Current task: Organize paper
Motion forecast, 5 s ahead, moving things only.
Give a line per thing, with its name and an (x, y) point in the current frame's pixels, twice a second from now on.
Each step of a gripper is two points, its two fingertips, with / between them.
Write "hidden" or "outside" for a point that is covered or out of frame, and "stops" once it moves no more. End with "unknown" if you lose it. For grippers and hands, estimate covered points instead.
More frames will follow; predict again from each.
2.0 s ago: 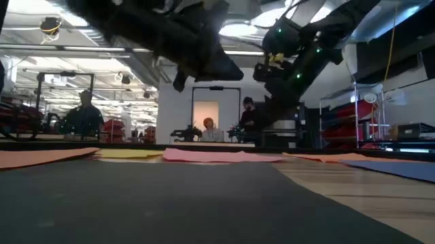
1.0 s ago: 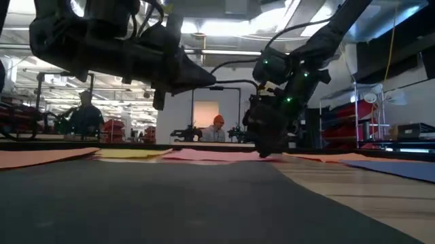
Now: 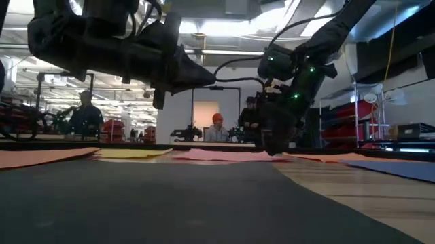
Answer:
left gripper: (215, 81)/(216, 77) (198, 106)/(200, 102) (98, 133)/(103, 132) (85, 142)/(94, 142) (80, 148)/(93, 146) (81, 157)/(94, 153) (84, 149)/(92, 147) (88, 144)/(94, 144) (85, 148)/(95, 146) (84, 151)/(95, 148) (91, 152)/(97, 150)
right gripper: (269, 155)/(273, 155) (268, 155)/(273, 156) (258, 145)/(262, 146) (257, 145)/(261, 146) (257, 145)/(261, 146) (257, 145)/(261, 146) (257, 145)/(261, 146) (272, 146)/(277, 147) stops

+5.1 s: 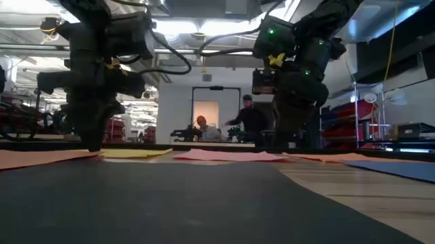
orange paper sheet: (35, 157) (37, 156) (38, 155) (39, 154) (47, 148) (59, 143) (76, 136) (81, 137) (84, 136) (85, 134) (88, 129)
black paper sheet: (170, 198) (170, 198) (170, 198) (170, 198) (179, 198) (191, 198) stops
left gripper: (92, 152)/(97, 150) (92, 149)/(96, 148) (91, 147)/(95, 145) (90, 144)/(94, 143) (107, 131)/(112, 130) (128, 107)/(132, 106) (137, 81)/(141, 79) (141, 77)/(145, 76) (143, 77)/(147, 75) (144, 76)/(148, 74) (147, 70)/(152, 68)
right gripper: (275, 147)/(279, 148) (273, 148)/(278, 148) (272, 148)/(278, 149) (271, 149)/(277, 150) (252, 133)/(261, 139) (232, 105)/(236, 110) (200, 78)/(202, 87) (172, 55)/(175, 68) (150, 65)/(158, 78) (147, 72)/(154, 82) (148, 79)/(149, 83)

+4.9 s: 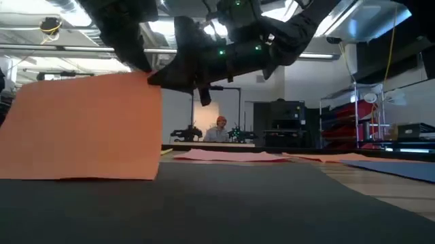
orange paper sheet: (86, 128) (98, 134) (151, 135) (294, 129) (323, 130) (349, 132) (350, 133) (348, 136) (348, 141) (347, 154) (347, 157)
left gripper: (147, 73)/(152, 70) (148, 61)/(153, 58) (148, 31)/(151, 25) (150, 32)/(152, 26) (153, 33)/(155, 27) (156, 35)/(158, 29) (157, 41)/(160, 36) (158, 42)/(160, 37) (158, 42)/(160, 37) (157, 45)/(159, 40) (155, 48)/(157, 42)
right gripper: (148, 79)/(148, 83) (151, 79)/(152, 83) (188, 78)/(191, 82) (281, 77)/(285, 79) (310, 85)/(313, 86) (333, 91)/(337, 93) (333, 93)/(337, 94) (334, 97)/(338, 98) stops

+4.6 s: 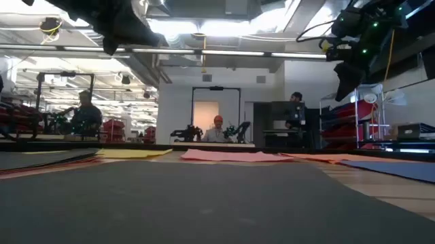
left gripper: (156, 46)/(159, 41) (154, 48)/(157, 43) (150, 51)/(153, 46) (135, 70)/(140, 65) (104, 110)/(114, 106) (73, 150)/(87, 146) (71, 153)/(82, 151) (70, 153)/(76, 152) (80, 142)/(86, 141) (69, 147)/(81, 145) (58, 156)/(73, 154)
right gripper: (336, 100)/(339, 102) (332, 99)/(335, 100) (326, 95)/(329, 97) (318, 94)/(321, 96) (314, 98)/(317, 100) (310, 102)/(313, 104) stops

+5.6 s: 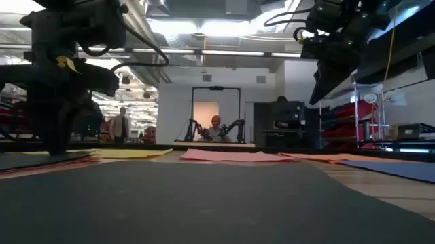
black paper sheet: (29, 160) (30, 159) (39, 160) (42, 161) (42, 161) (42, 161) (47, 160) (69, 141) (117, 153) (169, 174) (187, 187)
left gripper: (54, 156)/(62, 155) (56, 152)/(63, 151) (98, 133)/(103, 131) (129, 114)/(134, 111) (101, 138)/(117, 138) (93, 156)/(111, 154) (106, 152)/(115, 151) (154, 117)/(160, 115) (194, 106)/(199, 103) (230, 104)/(235, 100) (229, 100)/(235, 95)

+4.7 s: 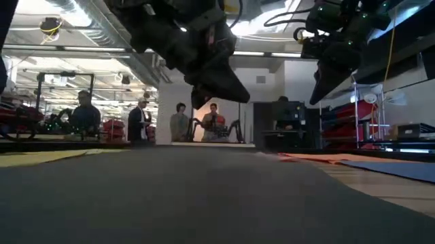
black paper sheet: (190, 183) (184, 190) (184, 191) (184, 191) (191, 191) (203, 191) (211, 191) (211, 191) (211, 191) (220, 191) (226, 191)
left gripper: (245, 103)/(249, 98) (219, 99)/(225, 92) (111, 123)/(118, 122) (69, 149)/(81, 148) (59, 170)/(74, 170) (85, 180)/(98, 179) (66, 167)/(78, 166) (1, 159)/(14, 157) (3, 178)/(18, 177) (41, 179)/(56, 177) (101, 167)/(111, 165)
right gripper: (310, 103)/(313, 105) (316, 105)/(320, 107) (322, 104)/(326, 106) (325, 124)/(332, 125) (323, 146)/(333, 147) (324, 158)/(336, 158) (338, 147)/(349, 148) (368, 153)/(378, 154) (410, 187)/(425, 188) (394, 184)/(408, 186) (377, 165)/(387, 167)

